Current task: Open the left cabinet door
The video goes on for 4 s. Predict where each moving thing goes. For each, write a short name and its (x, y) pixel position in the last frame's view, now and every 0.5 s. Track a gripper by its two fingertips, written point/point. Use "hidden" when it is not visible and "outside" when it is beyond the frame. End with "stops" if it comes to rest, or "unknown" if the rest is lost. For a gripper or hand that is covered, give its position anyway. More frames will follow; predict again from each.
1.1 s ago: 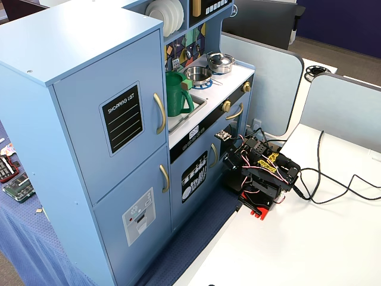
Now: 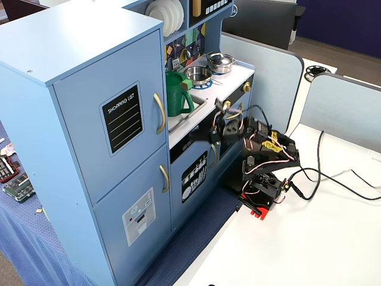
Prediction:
blue cabinet door with shopping list and gold handle: (120, 116) (120, 116) (123, 117) (129, 122) (136, 127) (138, 131) (141, 135) (142, 140) (142, 144)
gripper: (189, 135)/(189, 135) (170, 119)/(169, 121) (160, 123)/(160, 126) (169, 138)/(170, 141) (192, 137)/(193, 139) (186, 118)/(187, 120) (170, 139)/(170, 139) (173, 156)/(173, 156) (202, 153)/(202, 153)

